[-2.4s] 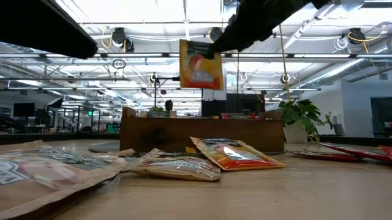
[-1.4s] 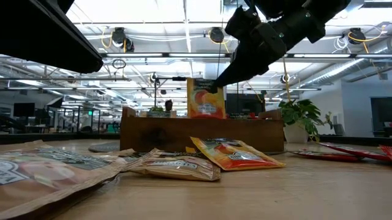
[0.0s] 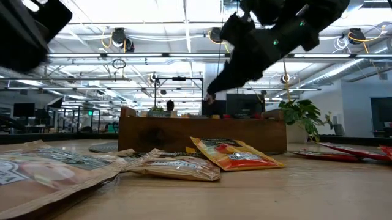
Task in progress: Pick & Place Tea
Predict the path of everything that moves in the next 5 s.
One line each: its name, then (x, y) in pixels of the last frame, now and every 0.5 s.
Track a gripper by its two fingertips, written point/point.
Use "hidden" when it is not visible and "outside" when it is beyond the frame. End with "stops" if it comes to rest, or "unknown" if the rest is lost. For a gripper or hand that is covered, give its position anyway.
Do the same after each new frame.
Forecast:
tan apple cinnamon tea packet: (28, 160) (28, 160) (28, 160) (58, 132) (71, 136) (75, 149) (86, 146) (100, 157) (95, 169) (106, 168) (138, 166)
tan apple cinnamon tea packet: (43, 176) (43, 176) (43, 176) (60, 180) (77, 193) (81, 198) (86, 203) (86, 206) (89, 207) (84, 203) (90, 193)
tan apple cinnamon tea packet: (175, 166) (175, 166) (175, 166) (175, 166) (175, 166) (175, 166) (175, 166) (175, 166) (175, 166) (176, 166) (184, 165)
left gripper: (45, 56)/(36, 66) (23, 18)/(18, 22) (18, 51)/(12, 56) (7, 168)/(19, 103) (21, 166)/(15, 162) (49, 154)/(43, 158) (73, 146)/(68, 147) (83, 143)/(86, 134) (79, 147)/(84, 138) (73, 167)/(81, 156) (90, 179)/(97, 167)
right gripper: (208, 92)/(211, 89) (192, 56)/(195, 52) (123, 95)/(123, 89) (126, 108)/(125, 102) (138, 122)/(133, 114) (147, 140)/(134, 130) (147, 142)/(138, 132) (158, 144)/(154, 138) (163, 139)/(159, 135) (167, 138)/(164, 133) (186, 141)/(181, 133)

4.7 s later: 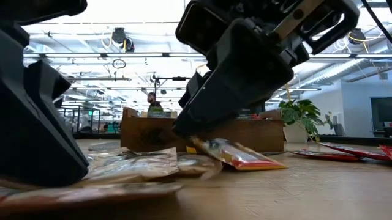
tan apple cinnamon tea packet: (126, 166) (147, 166) (150, 163) (158, 159) (163, 152) (159, 148) (150, 131) (147, 55) (153, 80) (155, 93) (158, 105)
tan apple cinnamon tea packet: (73, 197) (101, 191) (110, 185) (135, 175) (157, 170) (164, 169) (167, 173) (168, 189) stops
tan apple cinnamon tea packet: (179, 166) (187, 164) (187, 164) (189, 162) (187, 161) stops
orange mango tea packet: (236, 154) (241, 155) (247, 157) (246, 153) (239, 153) stops
left gripper: (80, 180)/(88, 166) (97, 179)/(104, 167) (101, 176)/(106, 165) (120, 171)/(123, 164) (132, 168)/(135, 162) (124, 168)/(129, 160) (109, 134)/(115, 125) (75, 69)/(81, 61) (47, 75)/(52, 64) (59, 78)/(65, 68) (67, 79)/(73, 71)
right gripper: (179, 135)/(173, 129) (191, 144)/(186, 136) (196, 151)/(188, 145) (198, 151)/(189, 144) (183, 139)/(177, 134) (176, 137)/(172, 132) (170, 121)/(167, 116) (163, 53)/(163, 48) (164, 79)/(165, 76) (166, 93)/(167, 89) (168, 106)/(169, 102)

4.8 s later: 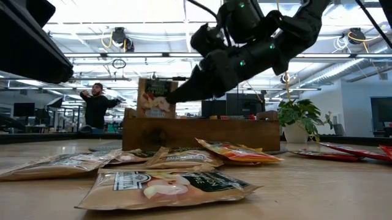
tan apple cinnamon tea packet: (157, 101) (159, 113) (158, 125) (159, 130) stops
left gripper: (66, 79)/(72, 71) (73, 81)/(78, 72) (92, 86)/(97, 78) (101, 89)/(107, 80) (188, 83)/(194, 71) (283, 48)/(291, 35) (273, 104)/(281, 91) (344, 95)/(354, 83) (387, 99)/(391, 89) (391, 115)/(391, 105) (391, 143)/(391, 131)
right gripper: (167, 101)/(168, 97) (169, 112)/(171, 108) (173, 103)/(174, 99) (211, 56)/(208, 47) (326, 52)/(318, 34) (391, 85)/(391, 79) (391, 95)/(391, 89) outside outside outside outside

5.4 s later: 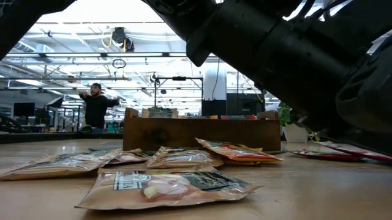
red strawberry tea packet: hidden hidden hidden hidden hidden hidden (372, 79) (299, 58) (246, 77) (243, 106) (245, 114)
left gripper: (391, 166)/(391, 153) (391, 168)/(391, 155) (391, 168)/(391, 158) (391, 165)/(391, 155) (391, 148)/(391, 136) (391, 131)/(391, 116) (266, 83)/(272, 73) (156, 49)/(163, 41) (109, 19)/(116, 12) (115, 42)/(121, 35) (122, 43)/(128, 36)
right gripper: outside outside outside outside outside outside (388, 64)/(383, 60) (309, 54)/(304, 50) (254, 73)/(250, 69) (251, 103)/(248, 99) (255, 114)/(252, 110)

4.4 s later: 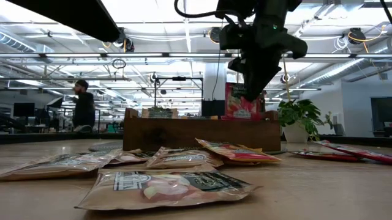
red strawberry tea packet: (243, 104) (245, 112) (241, 128) stops
orange mango tea packet: (237, 152) (237, 152) (237, 152) (237, 152) (237, 152) (237, 152) (237, 152) (235, 151) (229, 150) (225, 150) (225, 150)
left gripper: (114, 42)/(119, 35) (121, 43)/(127, 36) (124, 44)/(129, 37) (124, 46)/(130, 38) (194, 88)/(201, 80) (223, 90)/(230, 84) (211, 90)/(164, 89) (205, 96)/(137, 99) (208, 111)/(170, 120) (209, 123)/(188, 135) (202, 132)/(181, 144)
right gripper: (251, 101)/(247, 97) (254, 111)/(251, 108) (244, 115)/(240, 110) (246, 79)/(236, 57) (301, 81)/(292, 70) (334, 95)/(325, 92) (309, 111)/(301, 106) (288, 129)/(280, 123) (272, 150)/(265, 144) (262, 163)/(255, 157) (262, 163)/(255, 157)

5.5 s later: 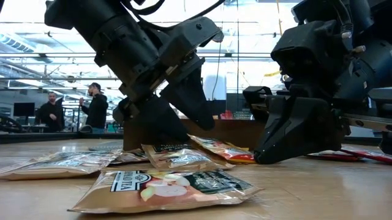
orange mango tea packet: (225, 150) (225, 150) (225, 150) (225, 146) (224, 127) (215, 111) (224, 106) (234, 102) (235, 103) (237, 106) (228, 102)
left gripper: (211, 128)/(187, 142) (212, 135)/(189, 143) (209, 138)/(195, 141) (209, 132)/(204, 131) (221, 92)/(216, 90) (220, 67)/(215, 64) (225, 64)/(221, 61) (234, 61)/(231, 58) (236, 59)/(232, 57) (237, 53)/(224, 60) outside
right gripper: (262, 163)/(255, 157) (262, 163)/(255, 157) (262, 163)/(256, 157) (272, 149)/(259, 144) (308, 85)/(268, 84) (291, 54)/(260, 62) (243, 64)/(262, 70) (254, 69)/(268, 76) (255, 76)/(263, 77) (256, 83)/(260, 80) (247, 80)/(251, 77)

